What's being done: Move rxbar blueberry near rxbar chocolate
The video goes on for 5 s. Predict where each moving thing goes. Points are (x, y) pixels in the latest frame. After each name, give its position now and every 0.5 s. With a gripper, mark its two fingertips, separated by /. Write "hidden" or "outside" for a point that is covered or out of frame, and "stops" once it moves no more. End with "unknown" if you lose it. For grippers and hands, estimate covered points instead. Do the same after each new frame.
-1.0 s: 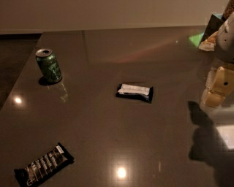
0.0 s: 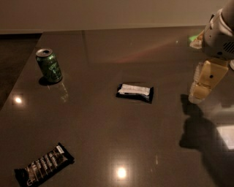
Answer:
blue rxbar with white label: (135, 93) (135, 93) (135, 93) (135, 93) (135, 93) (135, 93) (135, 93) (134, 93) (134, 93) (133, 91) (123, 96)
robot gripper: (194, 102)/(196, 80) (177, 96)/(179, 76) (168, 97)/(169, 77) (161, 99)/(162, 80) (153, 104)/(155, 85) (147, 106)/(149, 87) (143, 106)/(145, 87) (140, 104)/(141, 87) (137, 102)/(138, 87) (136, 98)/(137, 87) (127, 103)/(127, 91)

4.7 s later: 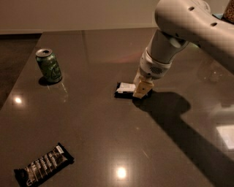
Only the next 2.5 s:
blue rxbar with white label: (133, 91) (118, 98) (103, 106) (89, 122) (80, 134) (87, 141)
robot gripper: (136, 97)/(137, 87) (123, 105)/(122, 94) (109, 114)/(106, 101) (95, 129)/(92, 115) (87, 141)/(82, 124) (89, 148)/(78, 121)

